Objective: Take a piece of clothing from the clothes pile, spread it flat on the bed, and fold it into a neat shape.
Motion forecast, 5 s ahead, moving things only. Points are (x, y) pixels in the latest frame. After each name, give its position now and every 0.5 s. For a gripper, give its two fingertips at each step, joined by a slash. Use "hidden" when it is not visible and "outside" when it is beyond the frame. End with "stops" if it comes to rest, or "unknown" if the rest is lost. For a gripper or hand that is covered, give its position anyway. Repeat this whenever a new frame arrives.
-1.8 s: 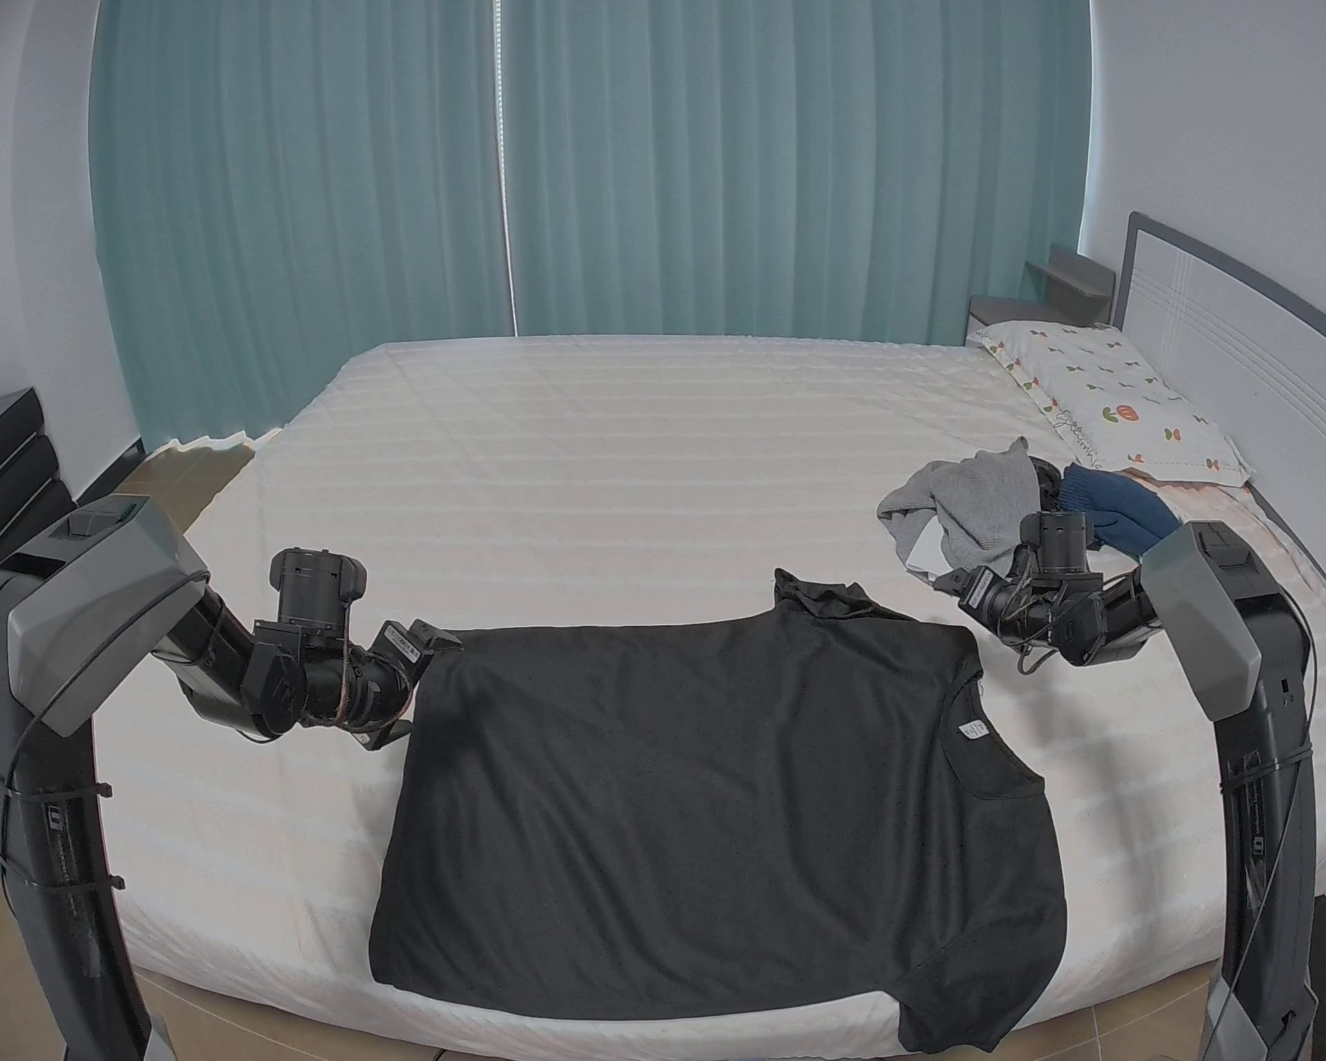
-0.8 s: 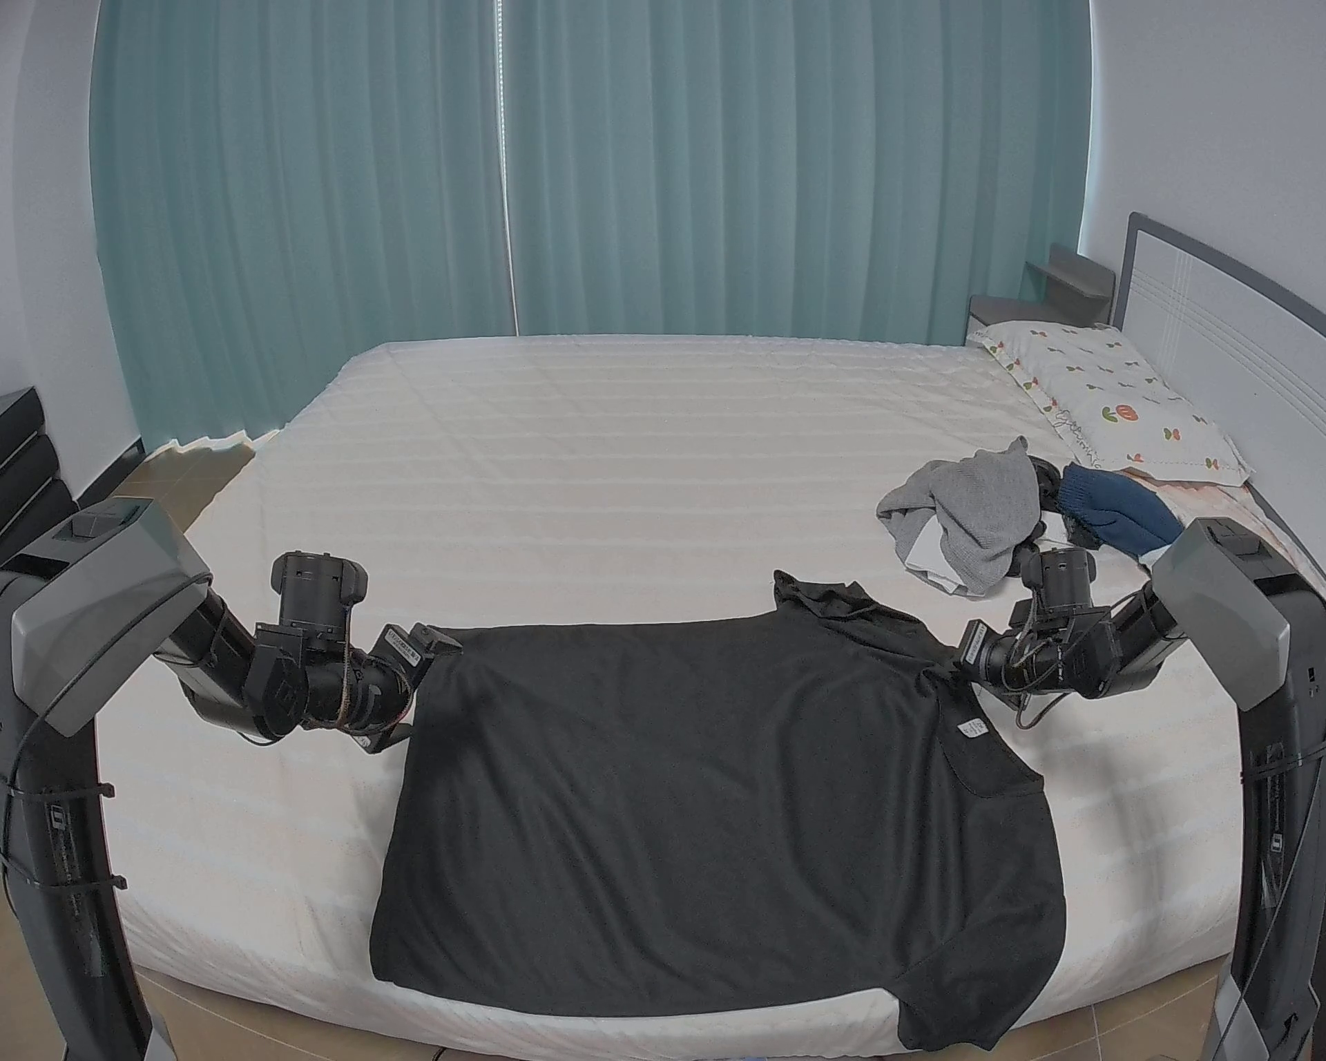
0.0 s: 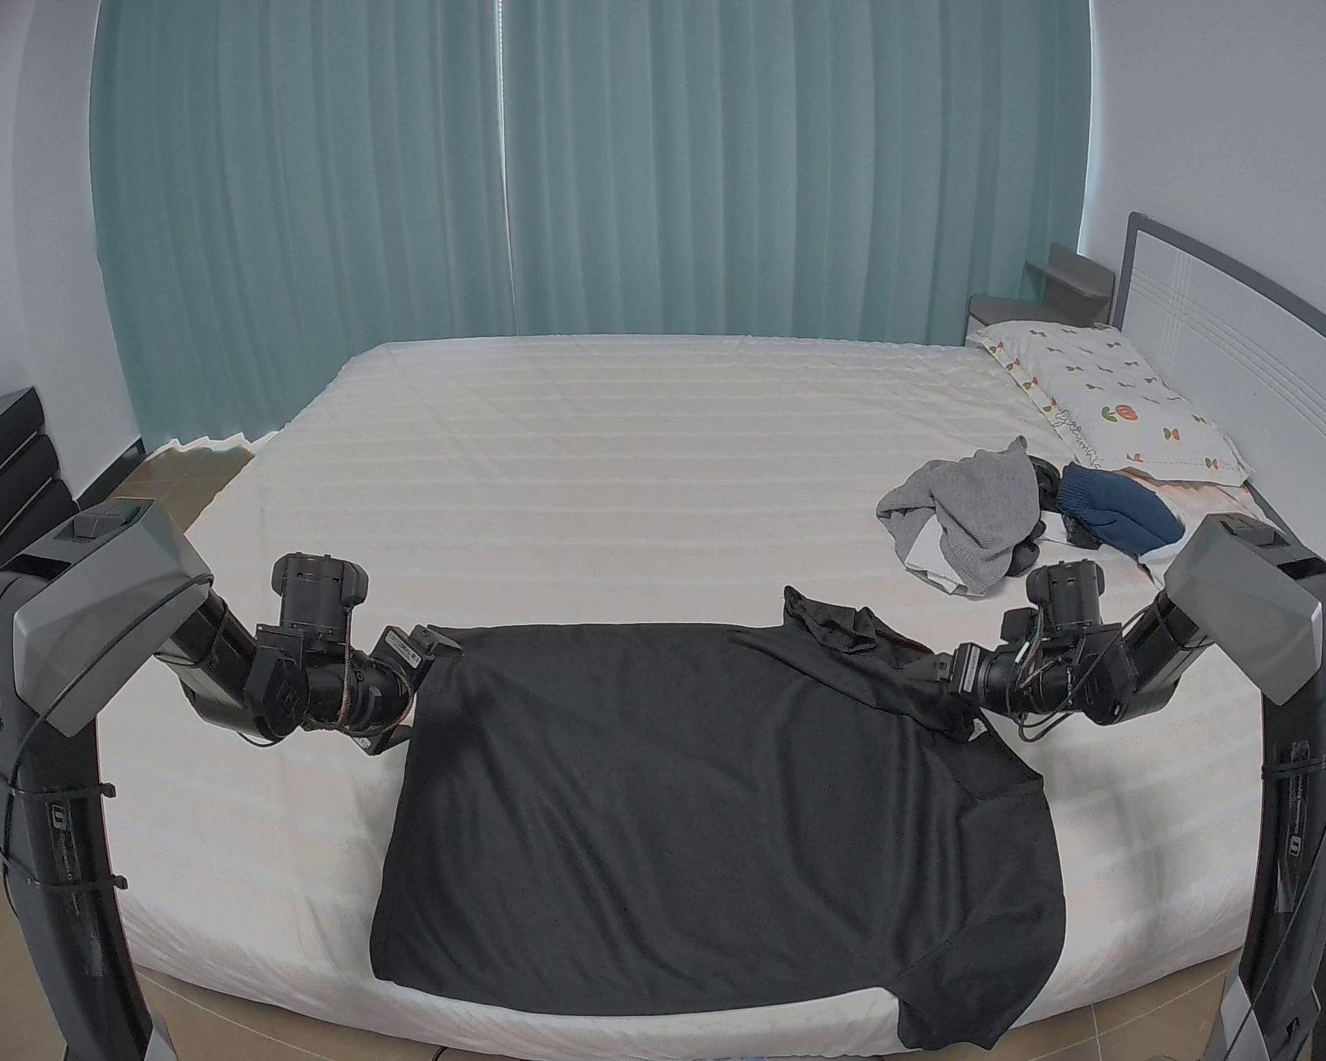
black T-shirt: (729, 816) (729, 816) (729, 815) (731, 812) (733, 808) (735, 805) (732, 794) (727, 774) (725, 786) stops
robot's left gripper: (413, 729)/(458, 654) (414, 730)/(459, 655) (414, 729)/(460, 654) (423, 682)/(466, 609) (430, 651)/(474, 586) (457, 638)/(467, 626) (429, 609)/(431, 605) (414, 589)/(416, 586) (410, 622)/(438, 567) (395, 636)/(431, 563) (384, 718)/(425, 637)
robot's right gripper: (912, 649)/(972, 676) (905, 616)/(960, 651) (913, 625)/(916, 627) (957, 548)/(959, 550) (956, 561)/(958, 563) (951, 566)/(953, 568) (958, 519)/(961, 521) (944, 542)/(946, 544) (911, 555)/(964, 587) (945, 581)/(996, 620) (994, 667)/(1043, 713)

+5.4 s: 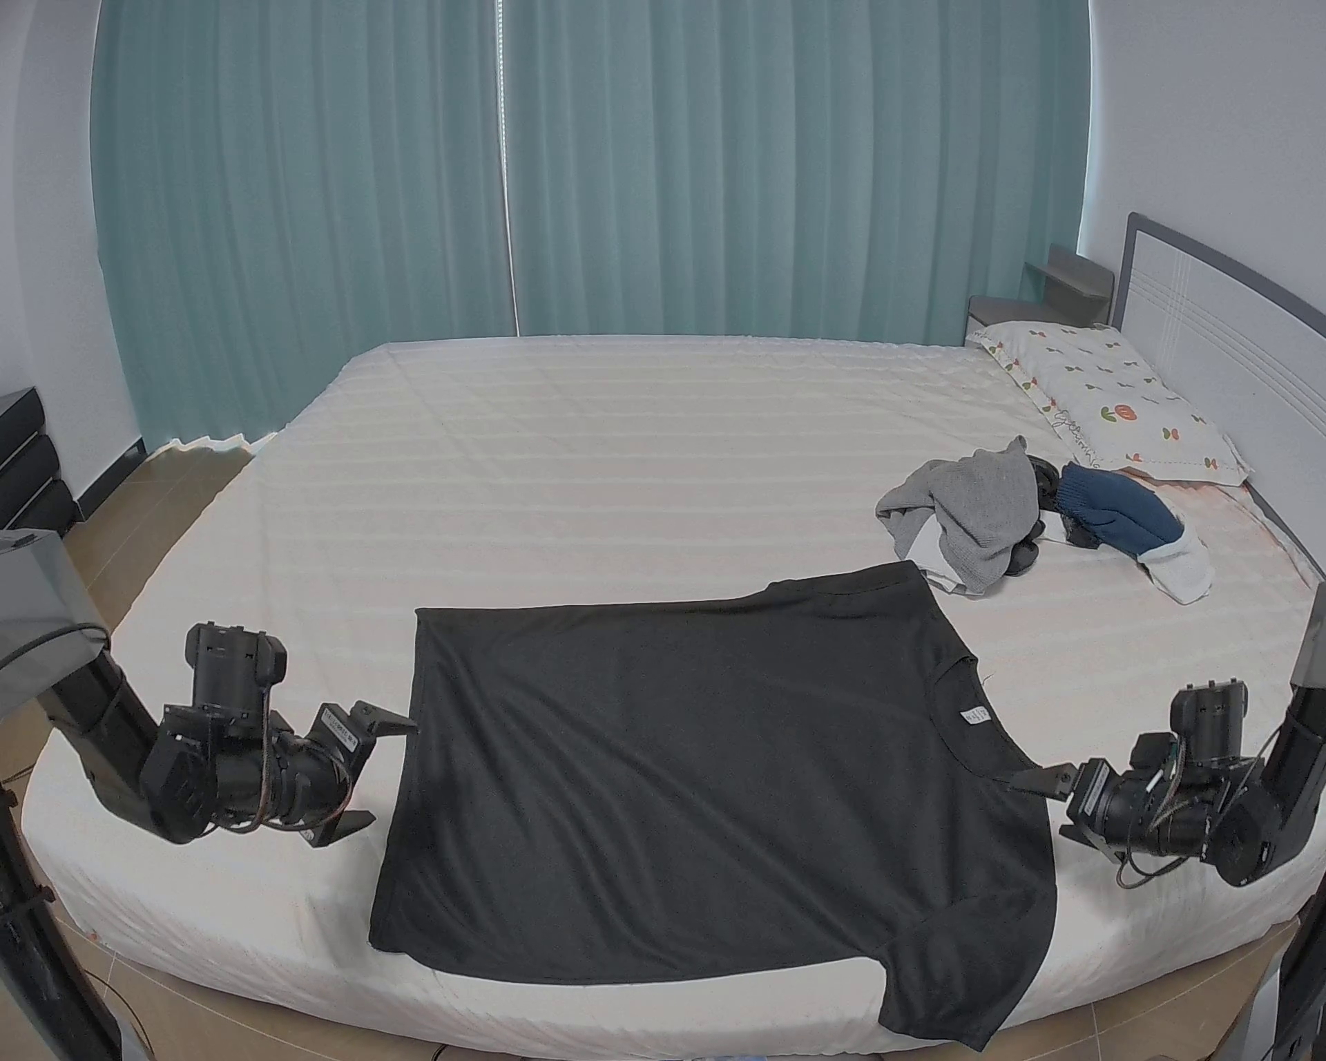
black T-shirt: (725, 787) (719, 742) (719, 733) (694, 733) (686, 735) (683, 737) (680, 738) (680, 738) (680, 738) (683, 739) (690, 746)
robot's left gripper: (372, 822)/(414, 738) (369, 839)/(411, 754) (380, 850)/(424, 767) (365, 863)/(421, 795) (347, 886)/(411, 830) (359, 874)/(365, 870) (341, 892)/(346, 890) stops
robot's right gripper: (1020, 783)/(1066, 828) (1023, 810)/(1069, 852) (1015, 809)/(1062, 848) (1014, 810)/(1062, 849) (1011, 814)/(1058, 852) (1011, 814)/(1059, 853) (1007, 829)/(1058, 865) (964, 843)/(1018, 872) (964, 867)/(972, 872) (1007, 867)/(1010, 869) (1016, 887)/(1019, 888)

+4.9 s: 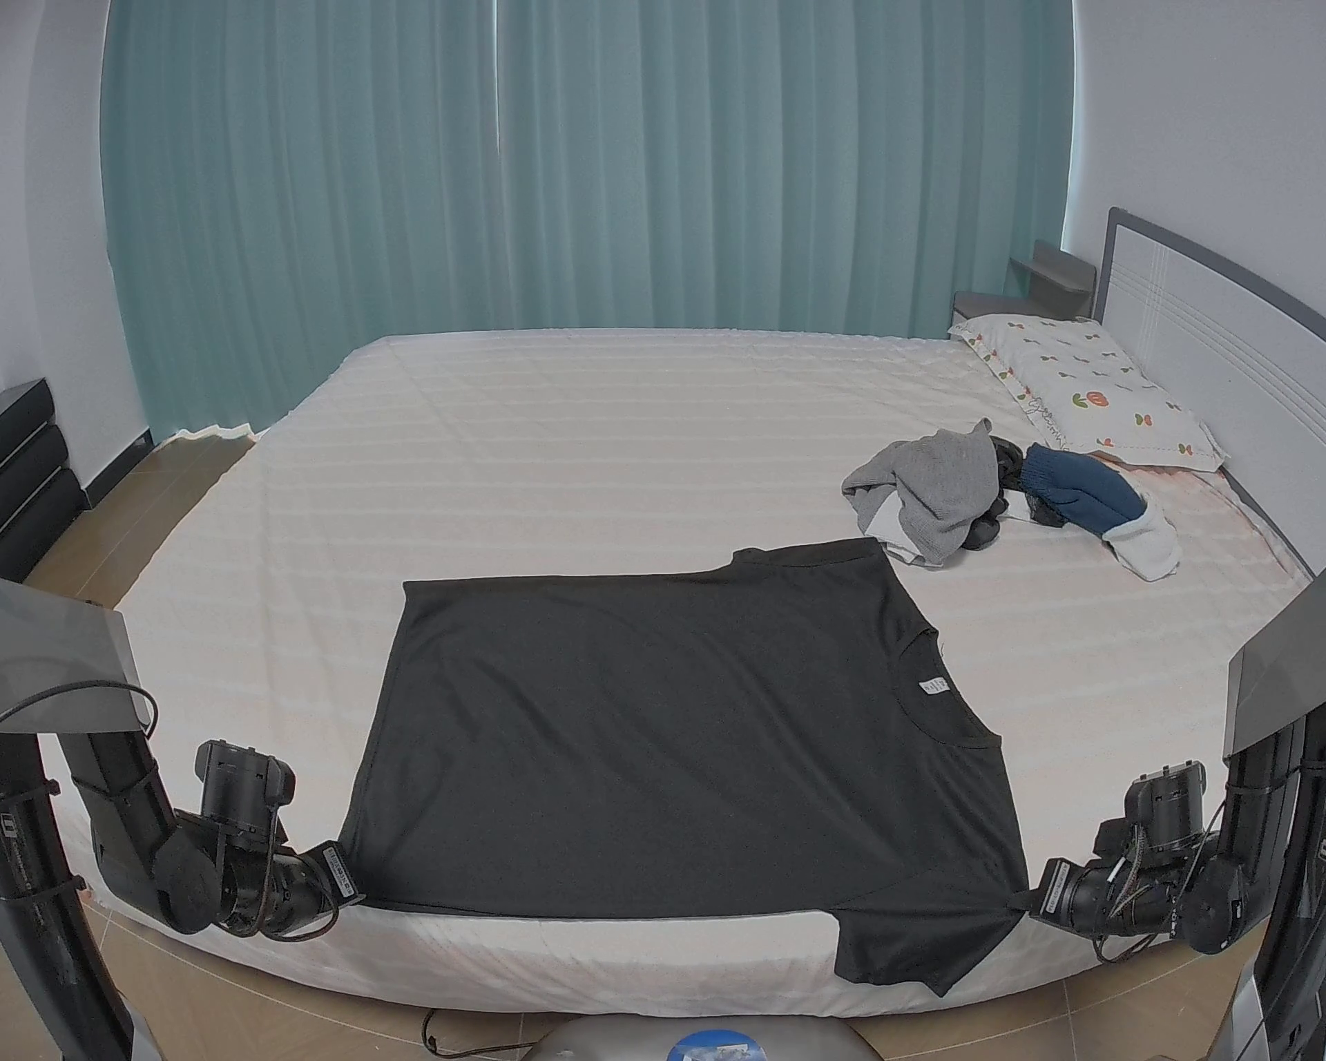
robot's left gripper: (345, 894)/(349, 892) (329, 911)/(400, 875) (336, 891)/(403, 867) (342, 887)/(410, 866) (361, 895)/(365, 893) (350, 868)/(354, 865) (354, 857)/(358, 855) (356, 860)/(359, 857) (355, 859)/(359, 857) (352, 860)/(356, 858) (332, 875)/(337, 874)
robot's right gripper: (1017, 894)/(1020, 895) (1012, 882)/(1016, 883) (1010, 871)/(1013, 873) (1009, 869)/(1012, 871) (1009, 869)/(1012, 871) (1013, 821)/(1016, 822) (949, 799)/(991, 823) (960, 852)/(1006, 862) (950, 858)/(974, 861) (993, 871)/(996, 871) (1002, 914)/(1005, 914)

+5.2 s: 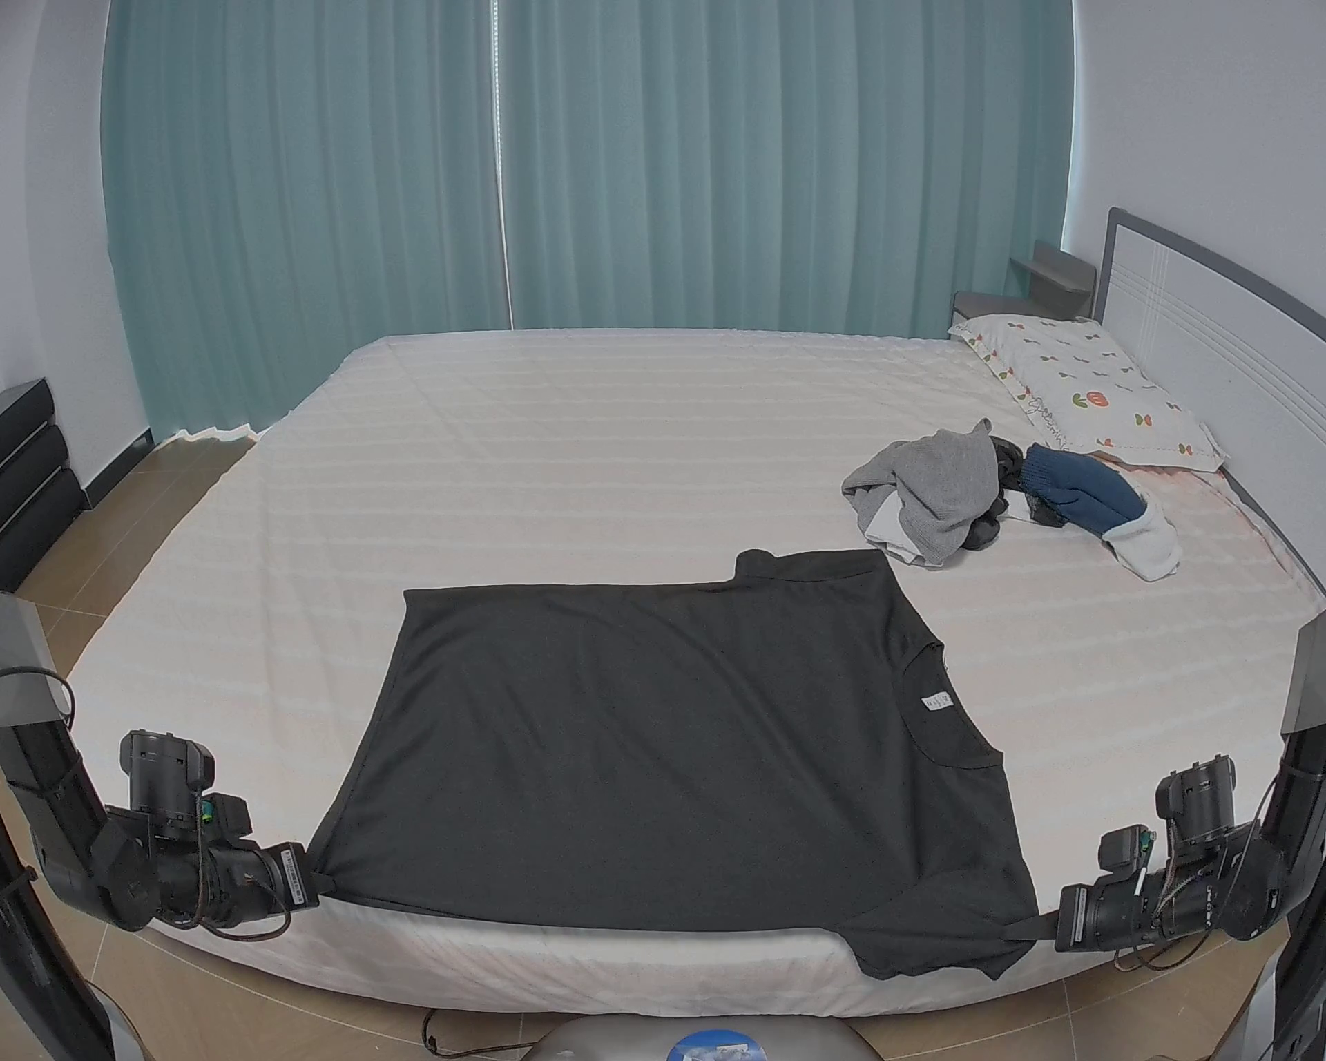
black T-shirt: (686, 758) (682, 785) (677, 808) (677, 804) (682, 754) stops
robot's left gripper: (323, 890)/(328, 889) (309, 919)/(315, 919) (297, 935)/(303, 935) (289, 920)/(295, 921) (307, 828)/(312, 826) (330, 801)/(335, 798) (339, 783)/(343, 780) (322, 799)/(326, 796) (302, 801)/(307, 798) (316, 780)/(320, 777) (347, 765)/(351, 762)
robot's right gripper: (1011, 927)/(1014, 927) (1024, 941)/(1028, 941) (1033, 967)/(1037, 966) (1045, 919)/(1049, 918) (1038, 824)/(1041, 825) (1019, 789)/(1023, 789) (997, 763)/(1000, 764) (1011, 756)/(1014, 757) (1027, 764)/(1030, 765) (1012, 745)/(1015, 746) (983, 735)/(986, 736)

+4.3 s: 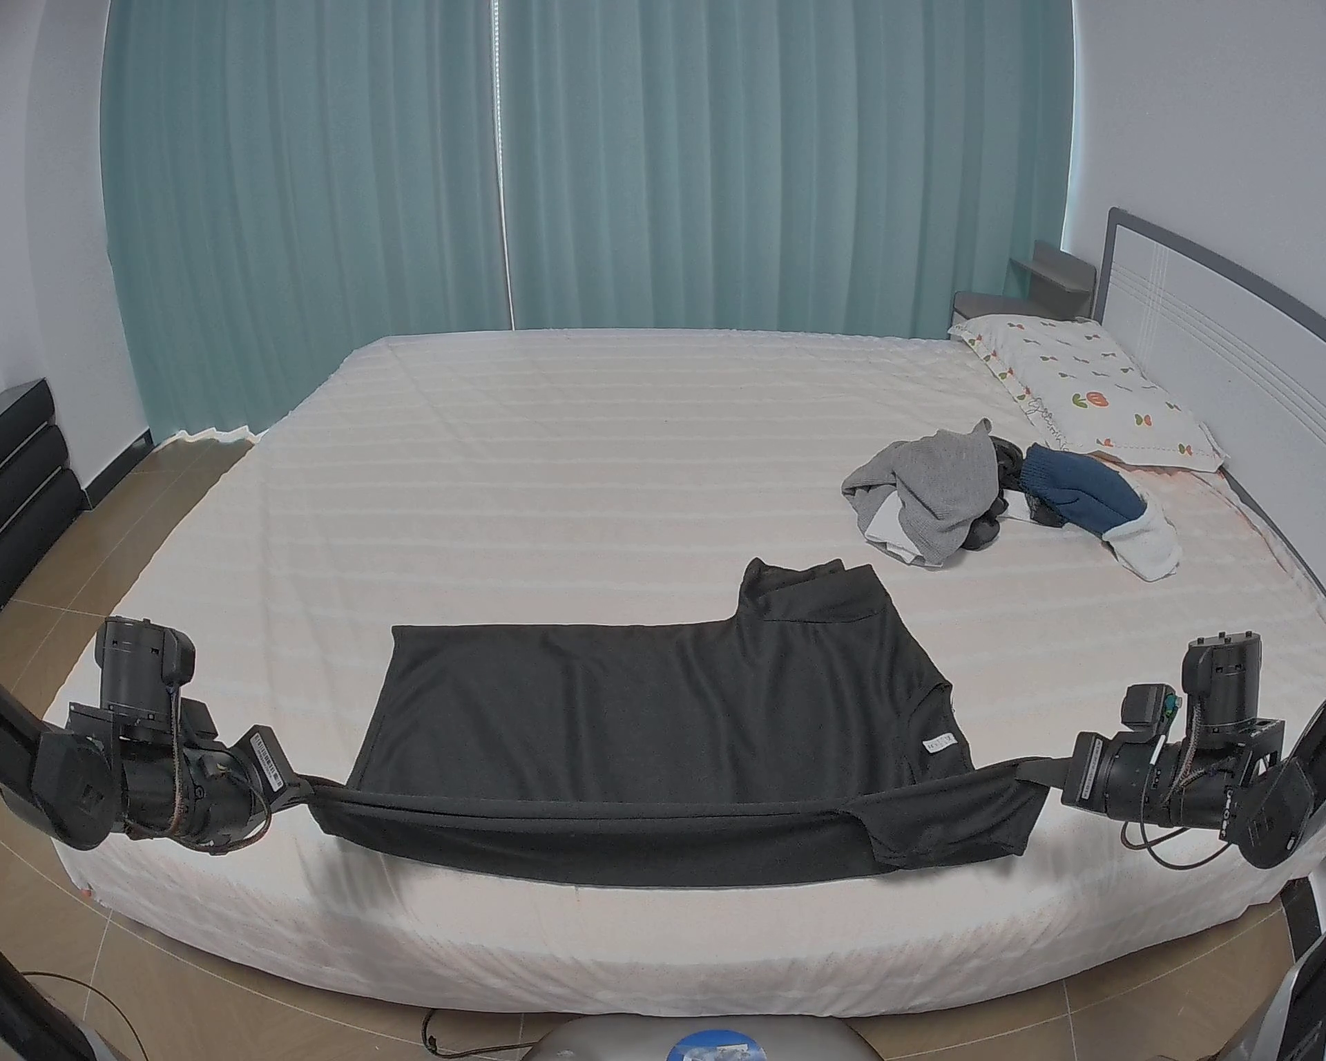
robot's left gripper: (305, 793)/(309, 789) (335, 773)/(339, 770) (365, 759)/(369, 755) (348, 785)/(407, 730) (336, 797)/(386, 724) (332, 819)/(380, 745) stops
robot's right gripper: (1023, 758)/(1026, 759) (993, 734)/(997, 736) (971, 740)/(974, 741) (942, 707)/(994, 747) (945, 734)/(988, 804) (935, 755)/(983, 822) (945, 748)/(997, 808) (963, 786)/(975, 798) (973, 769)/(976, 772) (969, 763)/(972, 767) (986, 810)/(989, 814)

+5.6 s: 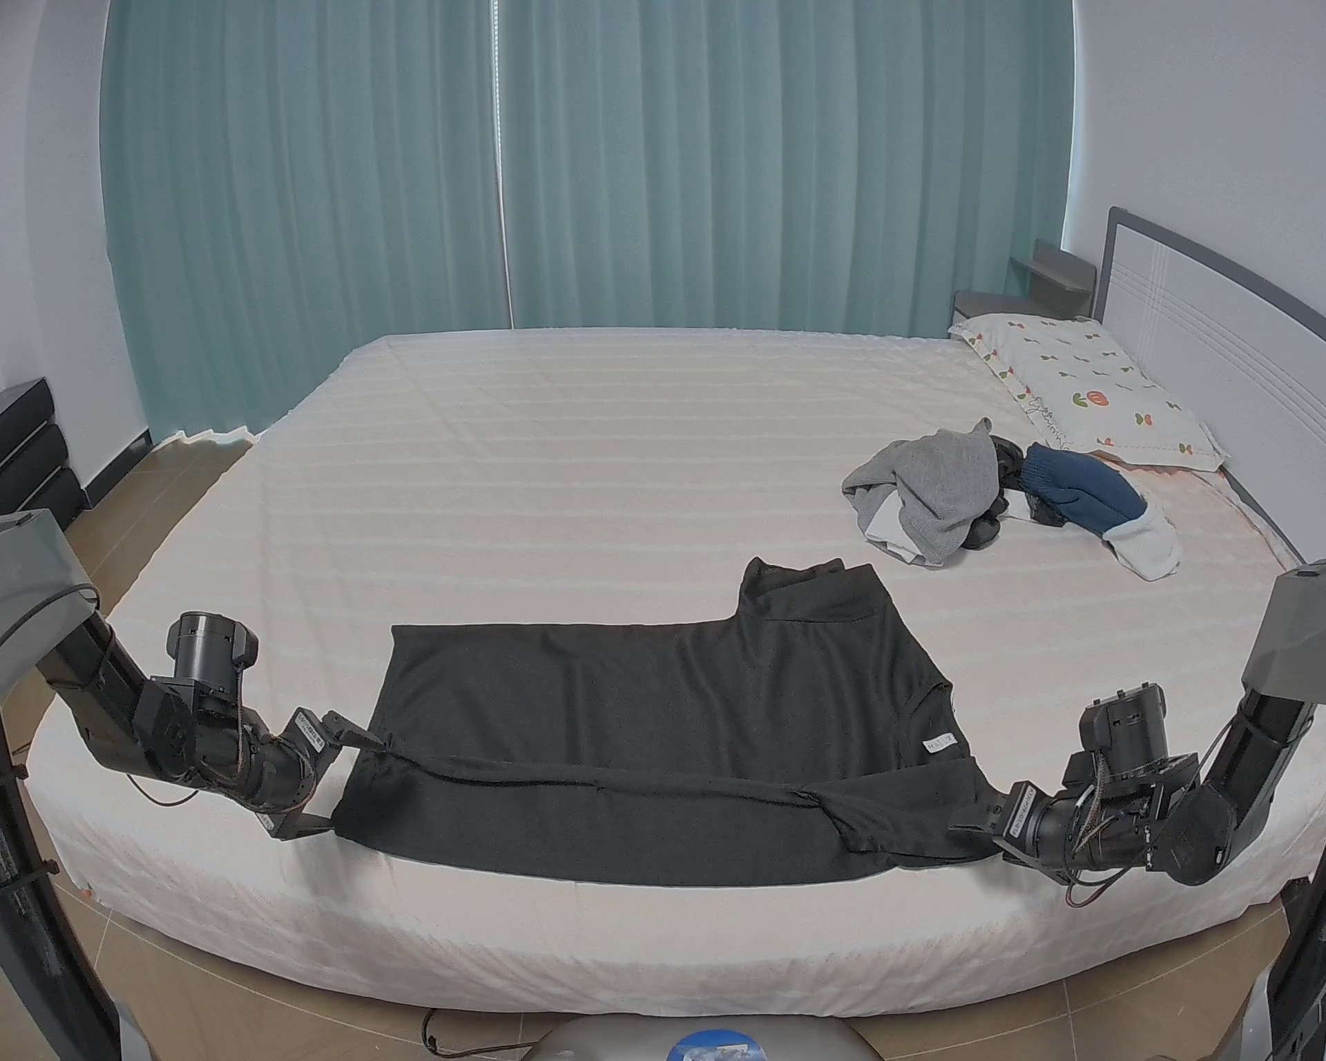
black T-shirt: (682, 746) (682, 746) (682, 750) (680, 775) (680, 789) stops
robot's left gripper: (332, 823)/(380, 749) (332, 822)/(379, 748) (317, 796)/(360, 716) (317, 791)/(359, 710) (322, 754)/(364, 674) (357, 677)/(400, 606) (377, 670)/(429, 621) (390, 674)/(426, 641) (391, 650)/(394, 646) stops
robot's right gripper: (954, 803)/(1011, 842) (946, 732)/(1003, 785) (940, 715)/(978, 788) (944, 724)/(981, 795) (956, 714)/(991, 787) (957, 716)/(993, 789) (949, 719)/(986, 792) (951, 692)/(991, 759) (910, 605)/(961, 659) (874, 605)/(937, 625) (858, 605)/(913, 623)

